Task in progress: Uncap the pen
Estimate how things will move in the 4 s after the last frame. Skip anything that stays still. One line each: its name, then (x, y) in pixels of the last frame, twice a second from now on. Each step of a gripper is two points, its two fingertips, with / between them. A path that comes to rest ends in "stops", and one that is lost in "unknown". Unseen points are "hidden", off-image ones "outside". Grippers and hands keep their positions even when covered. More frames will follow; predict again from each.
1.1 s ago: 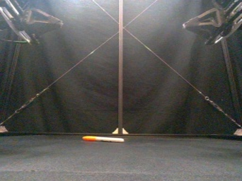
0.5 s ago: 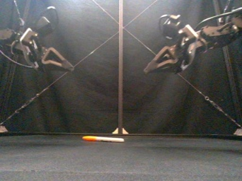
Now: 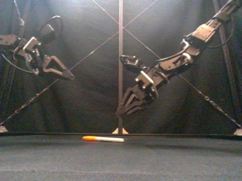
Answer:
white marker pen with orange cap: (103, 139) (103, 139) (103, 139) (103, 130) (96, 89) (94, 75) (93, 72) (92, 70) (92, 68)
robot's left gripper: (68, 73)/(68, 72) (68, 73)/(68, 73) (67, 74)/(67, 74) (69, 76)/(68, 70) (73, 68)/(72, 57) (73, 67)/(71, 53) (73, 67)/(73, 53) (73, 64)/(72, 52) (74, 62)/(74, 53)
robot's right gripper: (116, 107)/(120, 111) (105, 126)/(111, 128) (107, 136)/(112, 137) (108, 125)/(110, 125) (103, 83)/(104, 85) (103, 70)/(104, 72) (102, 68)/(103, 70) (101, 65)/(102, 67) (101, 64)/(102, 66)

